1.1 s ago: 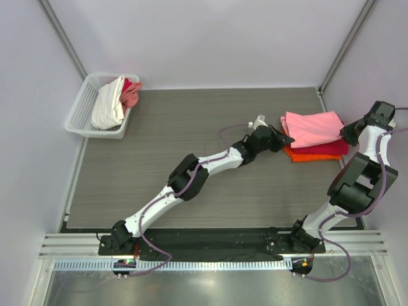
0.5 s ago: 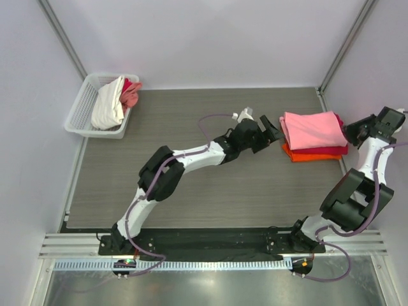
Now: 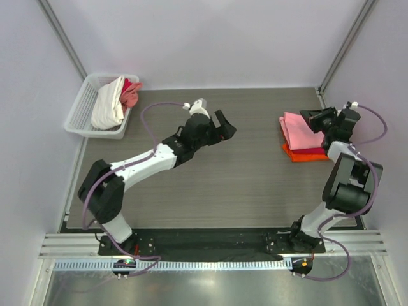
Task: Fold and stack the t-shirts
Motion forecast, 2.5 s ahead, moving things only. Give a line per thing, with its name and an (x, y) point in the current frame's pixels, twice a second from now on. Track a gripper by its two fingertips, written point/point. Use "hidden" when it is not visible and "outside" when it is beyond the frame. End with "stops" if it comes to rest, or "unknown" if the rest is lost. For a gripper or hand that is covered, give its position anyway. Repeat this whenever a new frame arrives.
robot's left gripper: (219, 134)/(235, 128) (192, 152)/(211, 147) (179, 157)/(199, 153) (165, 162)/(185, 156) (157, 166)/(178, 161) (153, 174)/(174, 171)
robot's right gripper: (302, 112)/(302, 112) (297, 129)/(297, 129) (319, 123)/(319, 123) (315, 130)/(315, 130) (269, 131)/(270, 131) (241, 168)/(261, 167)

